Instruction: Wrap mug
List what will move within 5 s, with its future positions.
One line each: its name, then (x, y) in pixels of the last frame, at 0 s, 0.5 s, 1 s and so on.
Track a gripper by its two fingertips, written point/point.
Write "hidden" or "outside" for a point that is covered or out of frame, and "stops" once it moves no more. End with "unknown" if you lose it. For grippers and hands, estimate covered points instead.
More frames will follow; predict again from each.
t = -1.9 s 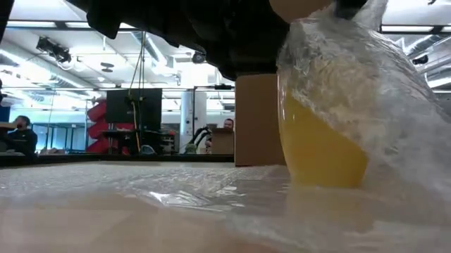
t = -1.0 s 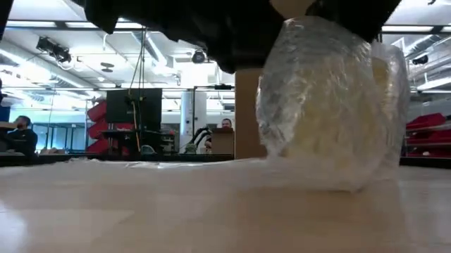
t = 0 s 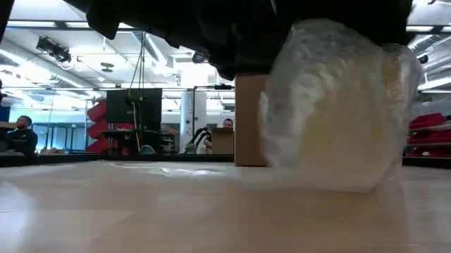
yellow mug: (349, 123) (354, 122) (358, 122) (359, 122) (356, 122) (352, 122) (341, 122) (296, 125) (248, 128) (249, 128) (241, 128)
clear bubble wrap sheet: (300, 129) (293, 128) (286, 128) (281, 128) (279, 127) (278, 125) (267, 125) (225, 126) (186, 124) (188, 117) (182, 109)
left gripper: (316, 73)/(312, 70) (289, 69)/(288, 64) (262, 64)/(264, 58) (209, 72)/(213, 65) (126, 93)/(132, 86) (93, 143)/(101, 139) (92, 158)/(109, 155) (83, 150)/(90, 149) (88, 130)/(94, 129) (144, 80)/(149, 77) (164, 48)/(170, 45)
right gripper: (348, 77)/(357, 77) (344, 69)/(353, 69) (339, 61)/(349, 61) (340, 58)/(350, 58) (347, 61)/(356, 61) (322, 30)/(331, 31) (359, 19)/(366, 22) (408, 52)/(416, 53) (399, 95)/(409, 99) (344, 104)/(352, 108) (299, 103)/(306, 107)

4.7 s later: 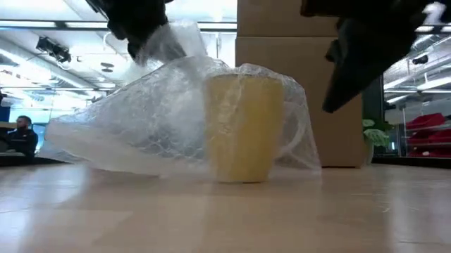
yellow mug: (249, 128) (237, 128) (229, 129) (229, 129) (229, 129) (229, 129) (229, 129) (229, 129) (231, 129) (235, 129) (245, 129)
clear bubble wrap sheet: (187, 115) (180, 107) (171, 100) (186, 100) (223, 105) (234, 107) (250, 110) (250, 108) (256, 105) (270, 105) (281, 102)
left gripper: (159, 67)/(165, 64) (167, 38)/(172, 35) (178, 15)/(183, 12) (187, 6)/(193, 3) outside outside (259, 28)/(263, 23) (267, 32)/(270, 23) (235, 29)/(238, 19) (174, 47)/(177, 41) (170, 83)/(172, 78)
right gripper: (323, 109)/(331, 113) (287, 100)/(294, 103) (264, 94)/(271, 97) (267, 89)/(275, 91) (271, 79)/(280, 81) (265, 68)/(274, 70) (263, 50)/(272, 52) (265, 25)/(275, 26) (265, 12)/(280, 11) (262, 15)/(286, 13) (258, 23)/(289, 20)

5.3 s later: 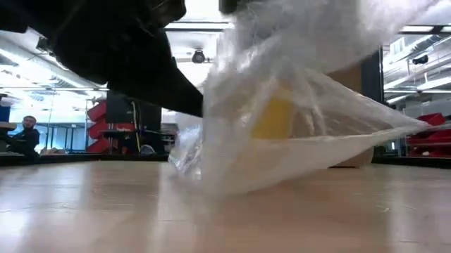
yellow mug: (256, 129) (262, 129) stops
clear bubble wrap sheet: (285, 97) (285, 93) (285, 96) (285, 100) (285, 100) (284, 100) (284, 102) (284, 100) (283, 98) (281, 97) (275, 109)
left gripper: (217, 119)/(218, 115) (222, 115)/(223, 110) (221, 83)/(223, 73) (219, 51)/(223, 36) (244, 42)/(243, 27) (248, 46)/(238, 27) (243, 66)/(240, 55) (244, 76)/(244, 69) (247, 84)/(249, 78) stops
right gripper: (254, 32)/(289, 28) (250, 39)/(289, 35) (254, 33)/(294, 30) (257, 28)/(299, 25) (277, 19)/(311, 18) (289, 9)/(317, 9) (275, 30)/(290, 30) (271, 33)/(283, 33) (271, 30)/(283, 30) (266, 18)/(279, 19) (251, 38)/(261, 40)

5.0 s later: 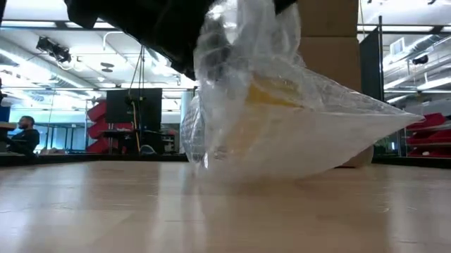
yellow mug: (264, 129) (266, 129) (269, 128) (266, 128) (266, 128) (271, 127) (274, 127) (269, 128) (263, 128) stops
clear bubble wrap sheet: (275, 109) (289, 114) (302, 114) (293, 113) (288, 111) (296, 112) (299, 112) (289, 112) (278, 111) (270, 110) (271, 107)
left gripper: (247, 86)/(248, 80) (244, 70)/(247, 62) (258, 62)/(262, 55) (256, 64)/(258, 57) (244, 66)/(247, 57) (244, 56)/(248, 44) (243, 49)/(249, 35) (244, 56)/(247, 40) (245, 63)/(245, 46) (244, 67)/(242, 50) (235, 59)/(235, 44)
right gripper: (250, 39)/(261, 41) (290, 76)/(300, 77) (290, 86)/(299, 86) (277, 67)/(285, 68) (271, 50)/(280, 52) (283, 71)/(292, 72) (290, 86)/(299, 86) (276, 75)/(286, 75) (263, 64)/(273, 64) (253, 58)/(263, 58) (256, 77)/(266, 77)

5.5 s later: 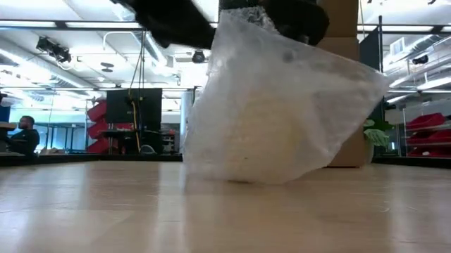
yellow mug: (262, 129) (269, 129) (276, 129) (281, 128) (281, 128) (282, 127) (282, 127) (282, 127) (282, 127) (278, 127) (292, 129)
clear bubble wrap sheet: (273, 104) (264, 103) (254, 102) (252, 104) (261, 111) (268, 116) (270, 115) (271, 115) (271, 115) (273, 124) (292, 125)
left gripper: (227, 51)/(228, 39) (201, 63)/(204, 54) (176, 75)/(181, 69) (177, 81)/(182, 75) (216, 74)/(221, 68) (247, 70)/(252, 62) (243, 70)/(248, 62) (244, 69)/(249, 62) (244, 69)/(248, 62) (234, 45)/(238, 30) (222, 56)/(228, 39)
right gripper: (259, 95)/(269, 95) (286, 81)/(296, 82) (314, 68)/(322, 69) (318, 56)/(327, 58) (289, 48)/(299, 48) (267, 40)/(277, 40) (288, 42)/(297, 43) (337, 68)/(347, 69) (273, 54)/(283, 54) (276, 90)/(286, 90) (286, 81)/(296, 81)

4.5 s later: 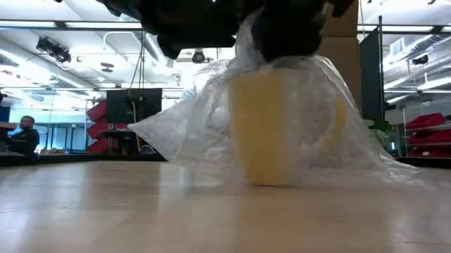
yellow mug: (278, 127) (292, 129) (292, 129) (301, 130) (309, 130) (314, 130) (318, 130) (321, 130) (323, 130) (320, 130) (315, 130)
clear bubble wrap sheet: (273, 124) (292, 125) (292, 126) (301, 128) (309, 128) (314, 127) (318, 129) (324, 129) (326, 129) (330, 129) (333, 129)
left gripper: (234, 45)/(238, 30) (222, 56)/(228, 39) (264, 65)/(269, 57) (251, 53)/(256, 40) (233, 50)/(238, 35) (214, 58)/(218, 44) (206, 65)/(210, 52) (204, 68)/(208, 57) (201, 72)/(205, 62) (198, 74)/(202, 65) (198, 74)/(202, 65)
right gripper: (276, 90)/(286, 90) (286, 81)/(296, 81) (276, 50)/(283, 53) (296, 82)/(305, 83) (307, 88)/(316, 88) (307, 79)/(315, 79) (312, 105)/(322, 105) (306, 81)/(314, 81) (312, 93)/(321, 93) (319, 85)/(328, 86) (316, 54)/(325, 56)

